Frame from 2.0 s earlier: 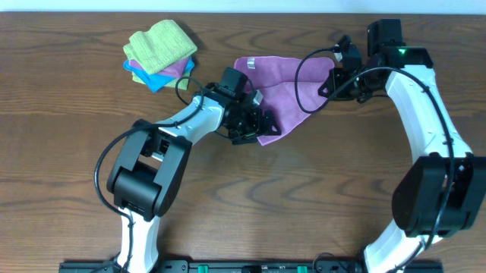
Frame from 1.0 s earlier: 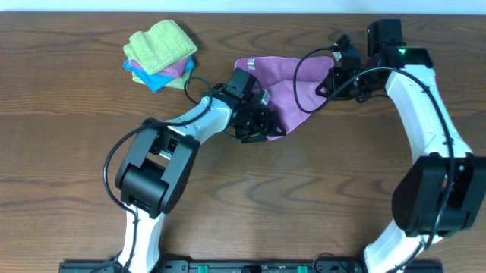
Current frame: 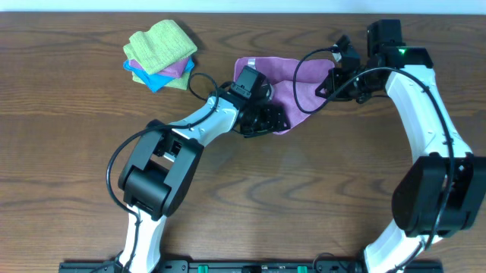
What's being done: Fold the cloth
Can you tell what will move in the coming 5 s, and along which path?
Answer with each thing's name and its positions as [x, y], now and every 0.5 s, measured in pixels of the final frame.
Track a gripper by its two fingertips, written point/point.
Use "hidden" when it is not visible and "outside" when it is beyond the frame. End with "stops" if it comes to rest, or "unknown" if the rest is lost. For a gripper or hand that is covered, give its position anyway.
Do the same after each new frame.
purple cloth with white tag: [284, 89] [283, 90] [283, 90] [283, 89] [281, 91] [279, 95] [278, 102] [278, 102] [280, 101] [283, 100] [278, 103]
robot's left gripper: [265, 133]/[287, 128] [260, 141]/[280, 131] [261, 141]/[279, 128] [274, 135]/[283, 128] [275, 137]/[275, 137] [234, 134]/[235, 134] [221, 131]/[231, 129] [226, 136]/[246, 125] [241, 137]/[257, 124] [263, 136]/[264, 136] [252, 137]/[252, 136]
robot's right gripper: [317, 92]/[317, 92] [317, 92]/[317, 92] [317, 92]/[317, 92] [317, 92]/[317, 92] [317, 92]/[317, 92] [318, 105]/[318, 105] [319, 119]/[319, 119] [317, 116]/[317, 116] stops

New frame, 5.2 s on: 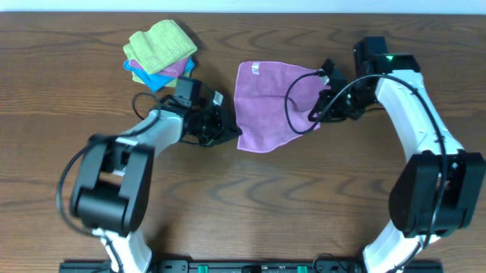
purple cloth with white tag: [276, 104] [274, 116] [276, 120] [278, 127] [282, 137] stops
robot's left gripper: [241, 133]/[241, 133] [236, 151]/[237, 151] [236, 146]/[236, 145] [228, 130]/[228, 130] [225, 128]/[226, 128] [210, 150]/[233, 133] [193, 169]/[220, 152] [199, 180]/[221, 162] [206, 184]/[221, 162] [225, 177]/[239, 156] [234, 177]/[248, 155]
robot's right gripper: [309, 118]/[309, 118] [296, 157]/[296, 157] [308, 158]/[308, 158] [316, 155]/[316, 155] [317, 158]/[355, 162] [341, 160]/[377, 175] [329, 179]/[358, 194] [326, 176]/[351, 189] [328, 173]/[348, 188] stops

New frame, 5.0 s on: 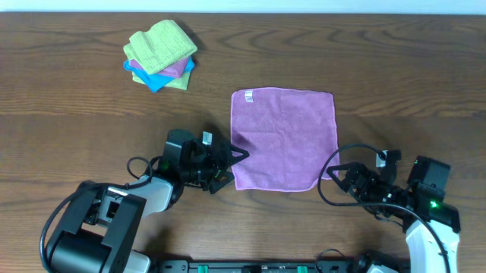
robot's left gripper: [234, 177]/[248, 155] [239, 179]/[252, 162] [242, 179]/[253, 167] [253, 173]/[257, 170] [251, 172]/[251, 172] [251, 173]/[252, 173] [251, 173]/[252, 173] [251, 173]/[252, 173] [252, 171]/[253, 171] [246, 171]/[247, 171] [243, 166]/[243, 166]
robot's right gripper: [329, 169]/[346, 186] [329, 169]/[346, 186] [329, 170]/[346, 187] [328, 171]/[345, 188] [334, 172]/[353, 189] [335, 167]/[351, 184] [329, 158]/[343, 173] [320, 163]/[328, 171] [323, 167]/[323, 167] [323, 176]/[323, 176] [327, 163]/[327, 163]

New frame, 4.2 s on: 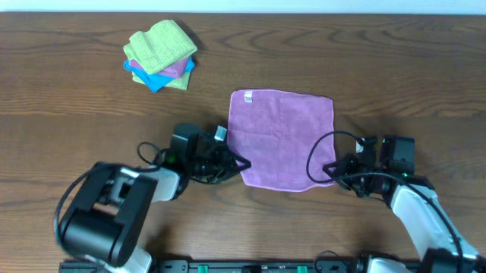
purple cloth with white tag: [282, 140] [278, 138] [275, 136] [272, 133] [273, 126] [272, 125] [270, 122] [268, 117] stops
robot's left gripper: [250, 164]/[250, 163] [245, 171]/[245, 170] [240, 156]/[240, 156] [234, 136]/[235, 136] [239, 114]/[240, 113] [235, 113]/[236, 112] [238, 105]/[238, 105] [236, 101]/[236, 101] [216, 97]/[231, 85] [218, 99]/[235, 84] [219, 100]/[235, 84]
robot's right gripper: [324, 169]/[324, 169] [324, 177]/[324, 177] [326, 151]/[326, 151] [319, 140]/[319, 140] [319, 128]/[319, 128] [316, 124]/[316, 124] [318, 118]/[318, 118] [319, 116]/[326, 119] [318, 117]/[328, 121] [318, 113]/[327, 117] [288, 106]/[292, 108]

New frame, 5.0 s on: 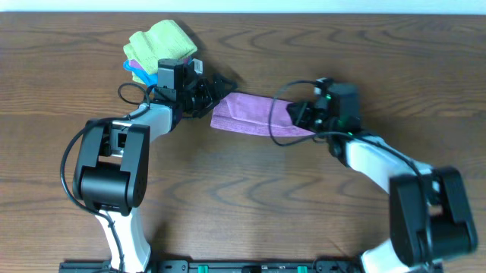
robot's left gripper: [219, 100]/[235, 84] [219, 101]/[235, 83] [226, 103]/[243, 86] [229, 104]/[246, 86] [232, 104]/[249, 86] [235, 101]/[251, 82] [243, 107]/[259, 91] [230, 84]/[238, 72] [222, 82]/[230, 70] [220, 100]/[233, 88] [217, 100]/[231, 90]
robot's right gripper: [286, 106]/[289, 107] [279, 111]/[279, 111] [279, 113]/[279, 113] [280, 117]/[280, 117] stops

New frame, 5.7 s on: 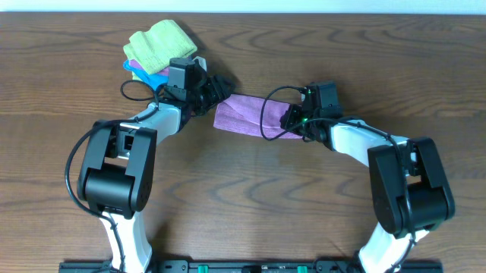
robot's left gripper: [220, 94]/[233, 84] [224, 91]/[237, 81] [233, 83]/[243, 73] [243, 66]/[249, 57] [233, 82]/[241, 70] [213, 98]/[223, 85] [218, 103]/[230, 91] [228, 105]/[239, 96] [222, 103]/[234, 94] [234, 101]/[235, 101] [230, 100]/[231, 99]

